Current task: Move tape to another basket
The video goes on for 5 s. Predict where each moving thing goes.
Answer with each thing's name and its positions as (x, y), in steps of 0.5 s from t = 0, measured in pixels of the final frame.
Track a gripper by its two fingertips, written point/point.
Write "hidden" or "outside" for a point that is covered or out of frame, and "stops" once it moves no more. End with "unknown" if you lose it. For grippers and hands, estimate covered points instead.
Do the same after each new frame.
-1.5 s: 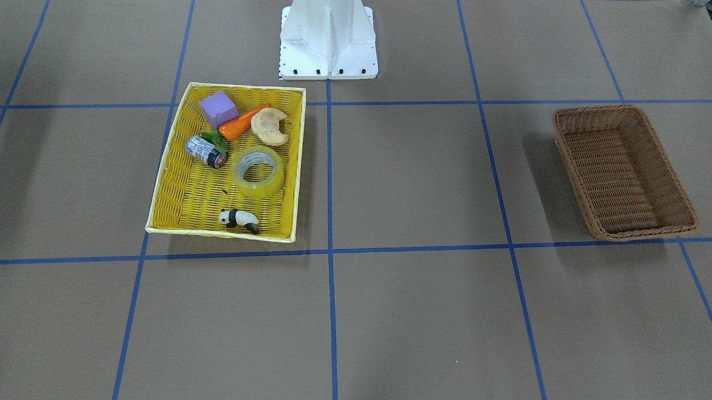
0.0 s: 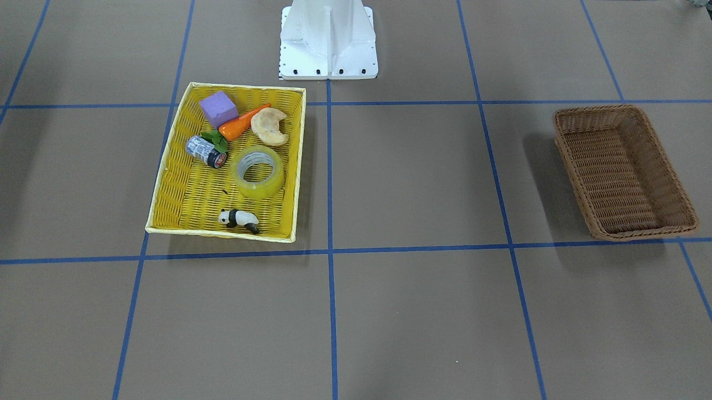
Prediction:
robot's right gripper: outside outside outside outside (5, 159)/outside (139, 173)/(100, 184) (237, 165)/(200, 179) (240, 173)/(205, 189) (247, 171)/(212, 187) (251, 170)/(218, 185) (246, 174)/(226, 184)

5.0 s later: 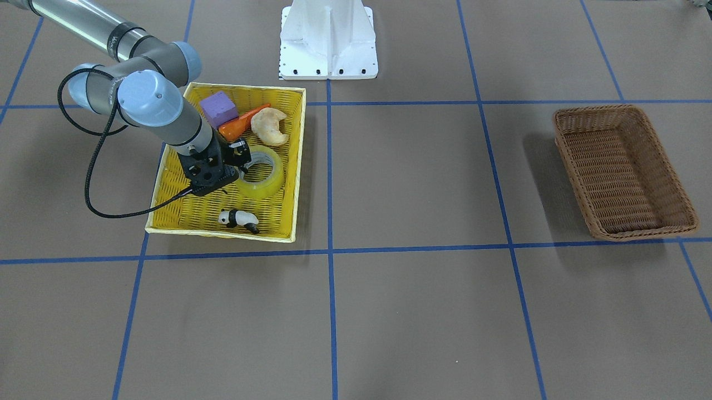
yellow tape roll: (259, 171) (259, 160) (258, 149) (264, 136) (288, 115) (312, 94) (334, 77) (345, 81) (348, 75) (352, 68) (355, 62)
robot's left gripper: outside outside outside outside (689, 160)/(658, 141) (617, 165)/(588, 147) (574, 166)/(543, 147) (510, 161)/(484, 139) (446, 125)/(433, 102) (405, 96)/(397, 68) (396, 73)/(391, 43)
robot's right gripper: (246, 174)/(226, 184) (238, 177)/(229, 181) (227, 170)/(219, 173) (247, 149)/(239, 153) (266, 135)/(259, 141) (291, 105)/(285, 113) (328, 98)/(323, 105) (337, 100)/(333, 107) (339, 99)/(336, 106) (343, 89)/(341, 96) (352, 80)/(350, 87)

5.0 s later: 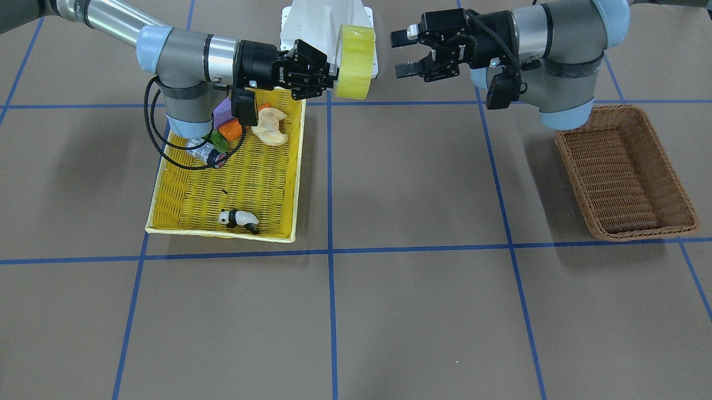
yellow tape roll: (355, 62) (359, 58) (364, 53) (368, 50) (372, 51) (376, 51) (444, 97) (535, 161) (600, 193) (640, 196) (680, 198)
robot's left gripper: (396, 73)/(391, 44) (385, 62)/(383, 29) (376, 54)/(377, 21) (371, 44)/(372, 23) (373, 37)/(373, 26) (376, 37)/(377, 29) (408, 66)/(410, 58) (504, 150)/(504, 143) (653, 208)/(649, 205) outside/(709, 203) (678, 193)/(669, 193)
robot's right gripper: (351, 80)/(350, 87) (361, 72)/(359, 80) (364, 68)/(363, 75) (367, 66)/(365, 73) (367, 61)/(365, 75) (344, 51)/(344, 80) (300, 80)/(303, 111) (228, 129)/(223, 162) (150, 192)/(130, 218) (46, 224)/(8, 249) outside

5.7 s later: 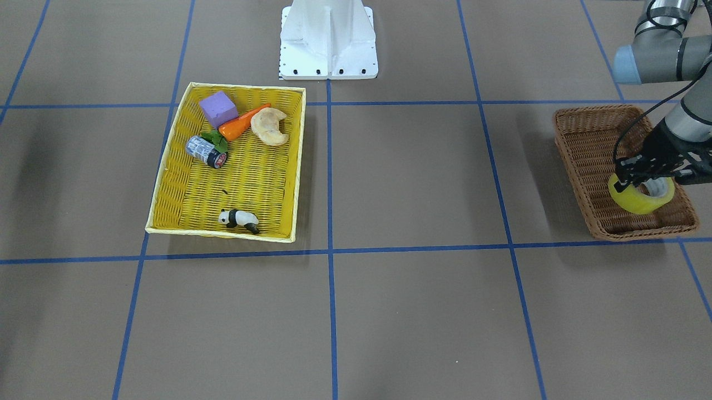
yellow tape roll: (642, 191) (635, 189) (628, 186) (625, 185) stops
robot's left gripper: (621, 189)/(613, 190) (613, 188)/(605, 188) (613, 186)/(606, 187) (616, 186)/(608, 187) (619, 186)/(606, 187) (624, 181)/(595, 183) (669, 177)/(635, 173) outside/(701, 156) outside outside outside

